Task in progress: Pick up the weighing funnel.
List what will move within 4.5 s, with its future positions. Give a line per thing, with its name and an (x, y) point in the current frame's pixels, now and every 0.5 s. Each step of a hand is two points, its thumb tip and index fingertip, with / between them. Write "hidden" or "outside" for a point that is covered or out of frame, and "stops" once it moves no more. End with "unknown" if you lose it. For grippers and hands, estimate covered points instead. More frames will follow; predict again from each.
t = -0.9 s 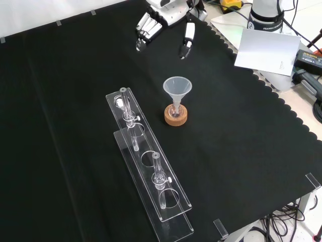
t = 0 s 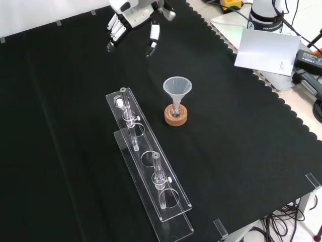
white five-fingered robot hand: (148, 55)/(109, 50) (142, 70)/(107, 69) (134, 89)/(101, 90) (135, 96)/(100, 100) (135, 100)/(101, 105) (135, 101)/(101, 106) (134, 102)/(101, 107) (133, 101)/(102, 106) (132, 97)/(104, 102) (131, 95)/(105, 99)

